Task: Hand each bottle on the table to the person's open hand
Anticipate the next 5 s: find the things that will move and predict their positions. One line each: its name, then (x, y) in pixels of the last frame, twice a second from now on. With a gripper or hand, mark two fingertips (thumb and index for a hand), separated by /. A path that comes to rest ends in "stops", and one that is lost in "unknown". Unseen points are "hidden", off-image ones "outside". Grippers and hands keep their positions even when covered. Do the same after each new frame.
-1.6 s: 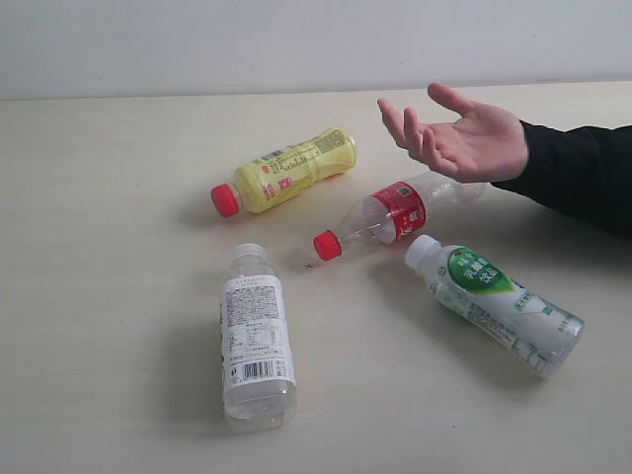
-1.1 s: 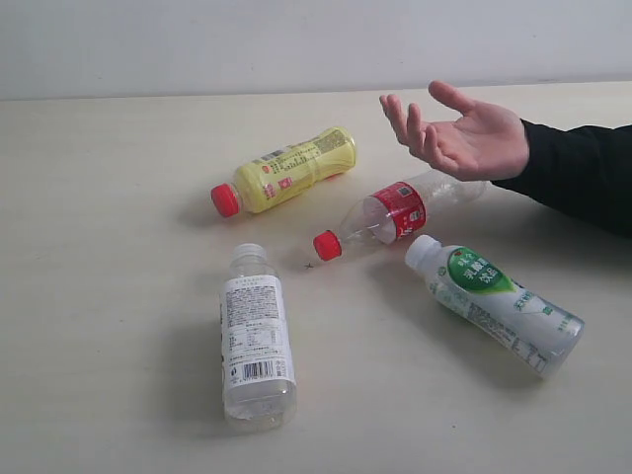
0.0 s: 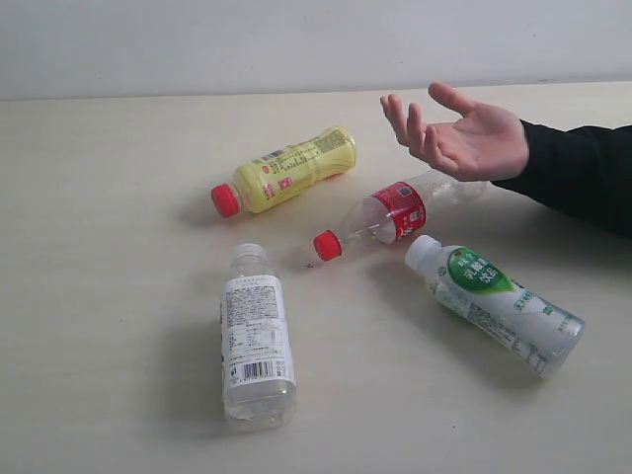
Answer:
white bottle with green label: (498, 305) (498, 305) (498, 305) (498, 305) (498, 305) (498, 305) (498, 305) (495, 309) (492, 320) (512, 280) (546, 206)
robot's right gripper: outside outside (364, 81)/(365, 81) outside (484, 254)/(484, 254) (509, 319)/(509, 319) (479, 312)/(524, 271) (469, 332)/(518, 286) (473, 355)/(512, 319) (471, 355)/(516, 322) (492, 282)/(542, 251)

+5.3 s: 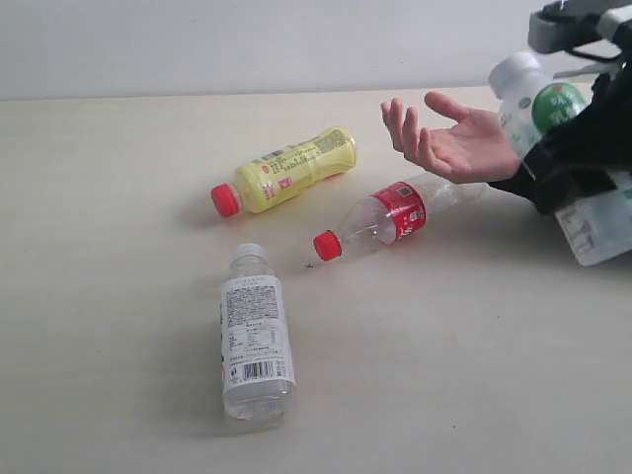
white bottle with green label: (567, 161) (529, 143) (492, 125) (485, 133) (477, 145) (470, 159) (466, 159) (465, 149) (479, 141) hidden hidden
person's hand: (429, 97)/(384, 105) (429, 98)/(385, 105) (429, 100)/(386, 105) (430, 105)/(388, 104) (434, 111)/(393, 109) (439, 118)/(400, 119) (447, 108)/(404, 117) (456, 87)/(407, 109) (451, 74)/(410, 101) outside outside
robot's right gripper: (536, 206)/(594, 185) (495, 138)/(550, 129) (454, 150)/(505, 147) (444, 150)/(494, 149) (441, 160)/(490, 161) (432, 175)/(487, 176) (427, 168)/(490, 170) (447, 120)/(493, 119) outside outside outside

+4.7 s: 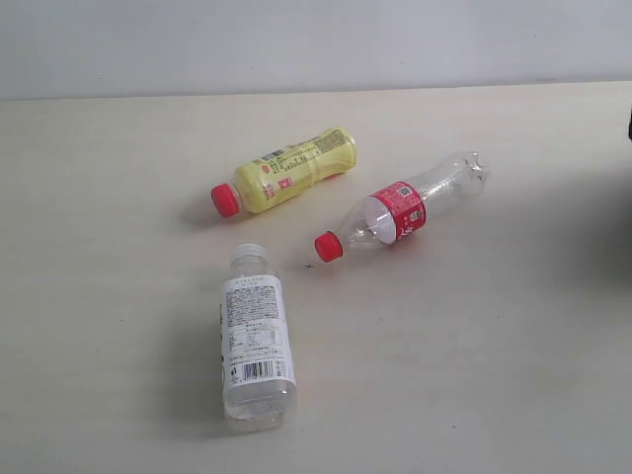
person's hand: outside outside outside outside outside (458, 25)/(423, 32) (442, 55)/(402, 61) (452, 43)/(411, 44) (454, 41)/(413, 44) (445, 54)/(403, 64) (436, 67)/(394, 82)
robot's right gripper: outside outside outside outside outside outside outside outside outside (590, 96)/(591, 96) (469, 120)/(469, 120)

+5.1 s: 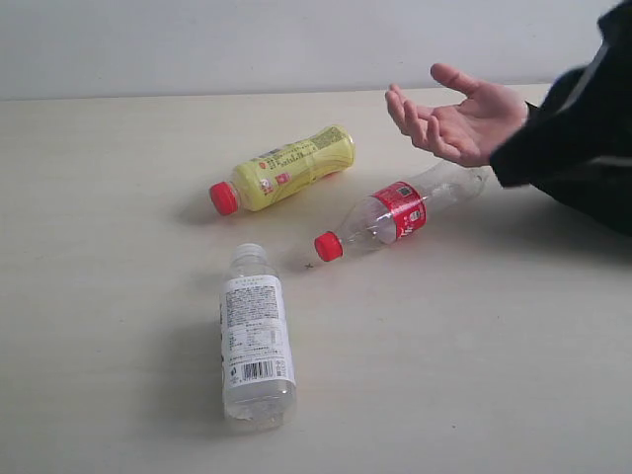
clear bottle with white label: (256, 342) (256, 342) (256, 342) (256, 342) (258, 343) (249, 327) (276, 289) (363, 226) (449, 162) (487, 137) (492, 138)
person's hand: (434, 69)/(392, 86) (432, 76)/(393, 93) (429, 82)/(391, 100) (429, 82)/(390, 100) (429, 81)/(390, 99) (430, 79)/(391, 96) (431, 80)/(391, 98) (432, 85)/(389, 106) (432, 91)/(387, 113) (435, 92)/(390, 113) (438, 91)/(396, 106)
robot's right gripper: (504, 171)/(504, 171) (391, 271)/(413, 260) (242, 288)/(330, 262) (211, 301)/(299, 287) (213, 337)/(298, 324) (214, 345)/(278, 337) (186, 287)/(257, 276) (286, 194)/(357, 181) (366, 160)/(435, 151) (469, 122)/(535, 119) (446, 91)/(505, 86)

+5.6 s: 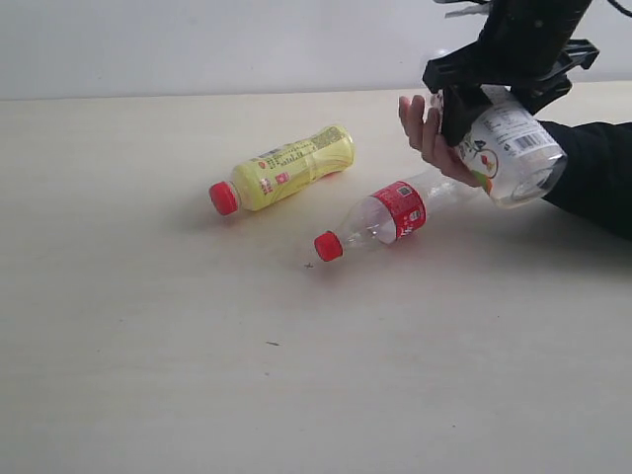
clear bottle with white label: (499, 139) (496, 147) (495, 149) (483, 149) (497, 128) (509, 112) hidden hidden hidden hidden hidden
person's hand: (442, 89)/(403, 99) (442, 97)/(400, 110) (443, 101)/(402, 116) (448, 94)/(402, 114) (465, 65)/(415, 89) (477, 43)/(426, 71) outside outside outside outside outside
robot's right gripper: (446, 139)/(501, 129) (442, 152)/(496, 142) (442, 152)/(496, 142) (434, 151)/(506, 137) outside (549, 143)/(550, 143) (616, 149)/(616, 149) (629, 217)/(630, 217) outside outside outside

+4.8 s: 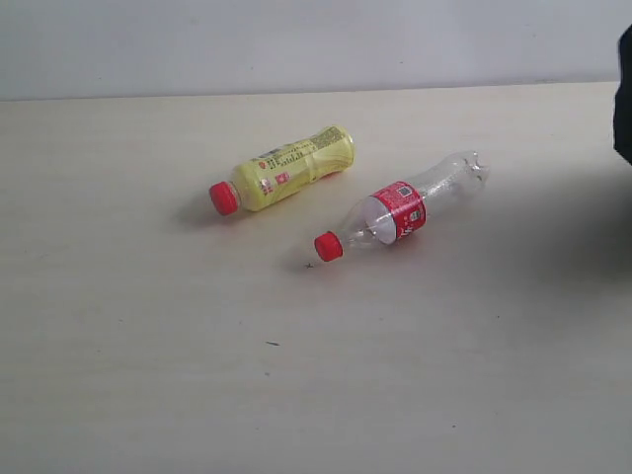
person's hand: outside (444, 63)/(371, 104) (434, 88)/(362, 131) (436, 84)/(364, 126) (436, 80)/(365, 122) (436, 76)/(366, 117) (434, 76)/(367, 115) (432, 76)/(368, 113) (430, 78)/(369, 112) stops
robot's left gripper: outside outside outside outside outside outside outside outside outside (66, 158)/(66, 158) (263, 108)/(263, 108)

